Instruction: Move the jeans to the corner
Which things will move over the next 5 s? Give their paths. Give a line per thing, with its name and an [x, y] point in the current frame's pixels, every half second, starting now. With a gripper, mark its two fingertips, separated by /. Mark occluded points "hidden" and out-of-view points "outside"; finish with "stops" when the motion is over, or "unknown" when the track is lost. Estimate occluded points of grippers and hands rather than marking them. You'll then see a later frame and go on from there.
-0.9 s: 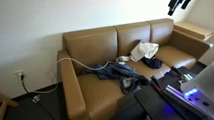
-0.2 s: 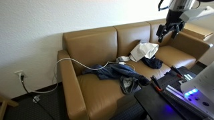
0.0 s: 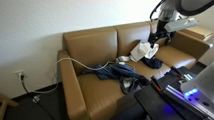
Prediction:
blue jeans: [118, 76] [118, 76] [118, 76] [118, 76] [118, 76] [118, 76] [118, 76] [118, 76] [118, 76] [114, 73] [106, 68]
gripper: [165, 45]/[153, 48] [162, 47]/[150, 50] [155, 56]/[145, 59] [151, 63]/[143, 66] [150, 64]/[143, 67] [144, 69]/[138, 72] [140, 72]/[133, 76] [139, 73]/[133, 77] [136, 77]/[132, 79] [130, 74]/[128, 74] [114, 61]/[112, 60]

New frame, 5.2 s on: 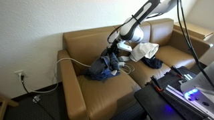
blue jeans: [103, 67] [101, 67] [100, 67] [98, 66] [95, 65] [91, 68] [86, 73] [89, 70] [93, 72] stops
gripper: [109, 58]/[108, 58] [108, 62]/[107, 62] [105, 59]/[103, 59] [104, 53]/[102, 53] [94, 49]/[92, 49] [76, 63]/[74, 63] [70, 65]/[68, 64] [82, 56]/[80, 55] [93, 62]/[90, 62] [96, 60]/[89, 59] [101, 50]/[93, 48]

